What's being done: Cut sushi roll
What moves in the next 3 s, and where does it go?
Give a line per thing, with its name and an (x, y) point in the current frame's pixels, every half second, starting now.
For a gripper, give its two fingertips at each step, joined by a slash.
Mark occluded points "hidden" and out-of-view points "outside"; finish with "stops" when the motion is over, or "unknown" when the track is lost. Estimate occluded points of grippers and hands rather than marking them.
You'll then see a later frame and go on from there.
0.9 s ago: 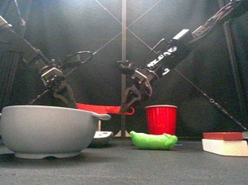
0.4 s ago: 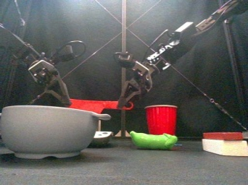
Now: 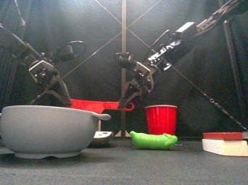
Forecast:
red plastic knife: (96, 105) (97, 107) (97, 108) (97, 109) (97, 110) (97, 116) (98, 123)
robot's left gripper: (72, 99)/(71, 98) (73, 103)/(71, 102) (73, 103)/(71, 102) (72, 103)/(71, 103) (72, 108)/(70, 107) (71, 111)/(70, 110) (71, 121)/(70, 120)
robot's right gripper: (119, 103)/(120, 103) (121, 104)/(121, 105) (121, 104)/(121, 105) (121, 104)/(121, 105) (121, 104)/(121, 105) (121, 113)/(122, 113) (122, 119)/(122, 120)

